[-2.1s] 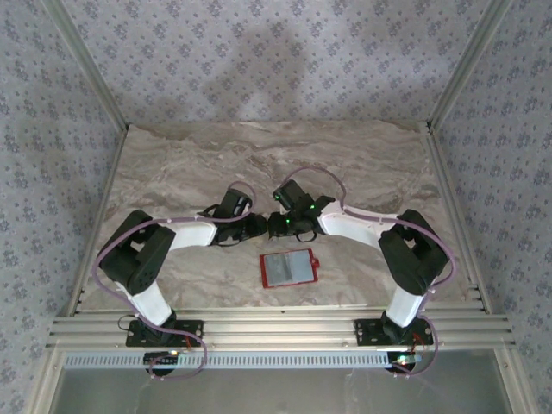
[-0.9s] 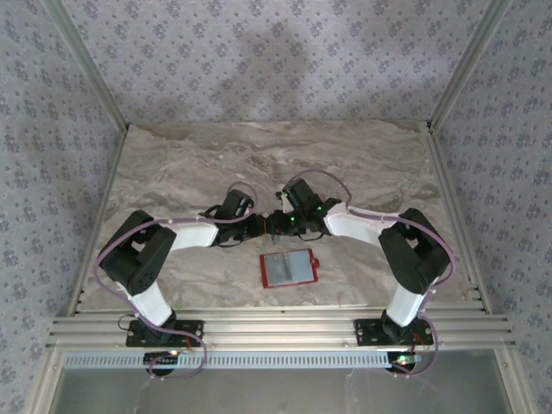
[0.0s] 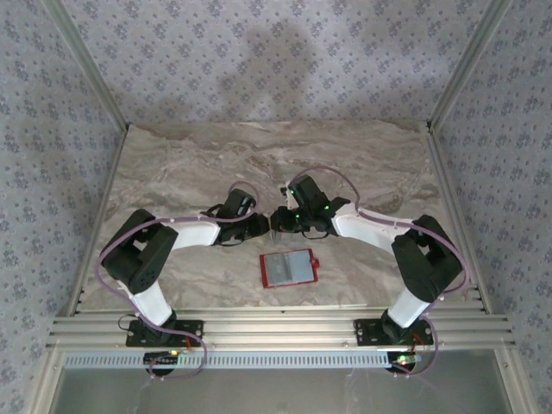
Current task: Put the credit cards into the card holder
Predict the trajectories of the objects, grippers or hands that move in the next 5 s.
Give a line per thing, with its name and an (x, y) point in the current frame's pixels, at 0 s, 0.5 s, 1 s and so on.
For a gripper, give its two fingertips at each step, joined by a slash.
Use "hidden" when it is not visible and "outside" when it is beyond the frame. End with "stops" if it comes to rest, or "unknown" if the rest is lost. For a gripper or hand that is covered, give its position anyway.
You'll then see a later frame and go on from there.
black credit card: (273, 223) (279, 224) (291, 226) (302, 224) (308, 223) (307, 238) (303, 249) (297, 258) (291, 267) (288, 267) (285, 267)
robot's left gripper: (260, 230)/(267, 227) (260, 230)/(267, 227) (259, 233)/(267, 232) (256, 231)/(265, 229) (256, 236)/(266, 236) (255, 254)/(269, 256) (259, 260)/(272, 264) stops
robot's right gripper: (271, 225)/(275, 225) (283, 226)/(284, 226) (296, 229)/(297, 229) (307, 227)/(308, 228) (313, 225)/(314, 226) (312, 232)/(313, 232) (308, 260)/(308, 261) (300, 267)/(300, 267) (297, 267)/(298, 267) (295, 266)/(295, 266) (290, 267)/(291, 267)

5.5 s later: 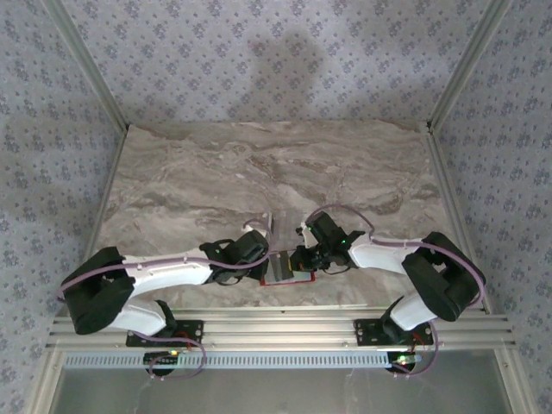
red card holder: (287, 267) (288, 267) (289, 267) (289, 267) (289, 267) (290, 267) (292, 267) (292, 268) (297, 266) stops
robot's left gripper: (258, 263)/(264, 264) (265, 266)/(265, 266) (265, 266)/(265, 266) (265, 266)/(265, 266) (265, 266)/(265, 266) (266, 266)/(266, 266) (281, 266)/(281, 266) (255, 277)/(261, 278) (236, 275)/(245, 276) (273, 252)/(282, 255) (278, 258)/(286, 260)
robot's right gripper: (290, 267)/(291, 267) (288, 268)/(289, 268) (285, 269)/(286, 269) (288, 266)/(300, 265) (304, 263)/(326, 260) (316, 258)/(317, 258) (293, 260)/(293, 260) (274, 264)/(278, 263) (260, 264)/(278, 260) (303, 255)/(312, 255) (303, 261)/(320, 262)

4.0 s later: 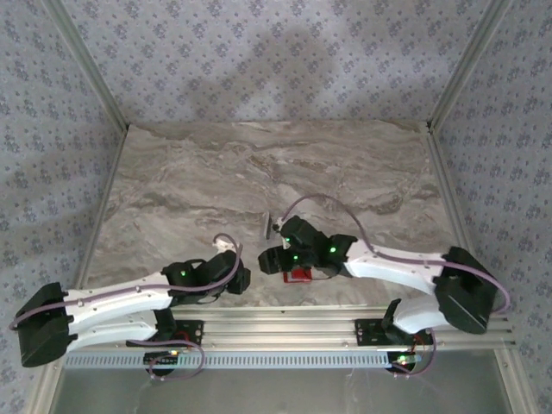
red card holder: (298, 266) (298, 265) (298, 265) (297, 265) (295, 264) (305, 257) (321, 256) (319, 268) (312, 269) stops
robot's left gripper: (237, 274)/(247, 275) (275, 252)/(284, 255) (277, 258)/(285, 260) (271, 261)/(278, 263) (271, 262)/(277, 264) (270, 262)/(277, 263) (270, 261)/(279, 263) (247, 264)/(260, 265) (253, 264)/(271, 268) (280, 259)/(299, 265) (281, 258)/(299, 265)
robot's right gripper: (262, 262)/(279, 258) (304, 257)/(315, 257) (302, 261)/(320, 262) (300, 264)/(316, 265) (289, 260)/(301, 262) (293, 261)/(296, 261) (331, 257)/(335, 256) (299, 269)/(317, 263) (322, 253)/(337, 253) (330, 260)/(337, 260) (332, 257)/(333, 257)

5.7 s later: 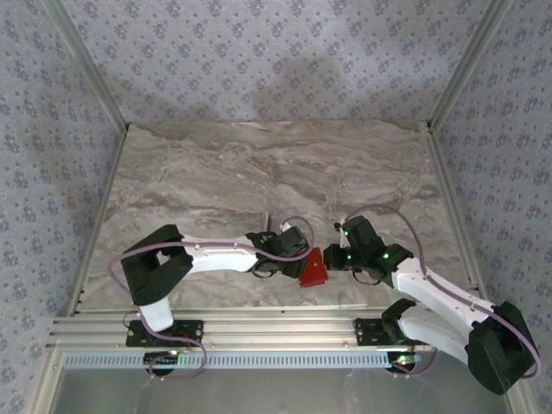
robot's left gripper: (280, 258)/(298, 265) (281, 259)/(299, 265) (281, 259)/(298, 265) (281, 259)/(298, 265) (281, 259)/(299, 265) (281, 259)/(299, 265) (282, 259)/(299, 265) (257, 244)/(285, 250) (178, 209)/(210, 200) (153, 213)/(184, 205) (145, 213)/(176, 206)
robot's right gripper: (324, 257)/(325, 257) (316, 262)/(317, 262) (314, 262)/(315, 262) (313, 262)/(314, 262) (312, 262)/(313, 262) (313, 263)/(314, 263) (312, 264)/(313, 264) (297, 255)/(323, 255) (330, 210)/(363, 215) (366, 202)/(398, 209) (378, 205)/(409, 212)

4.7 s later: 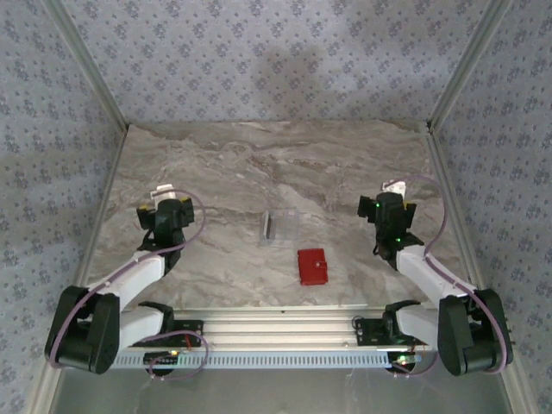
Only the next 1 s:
robot's right gripper: (369, 198)/(401, 203) (381, 200)/(412, 206) (372, 200)/(400, 204)

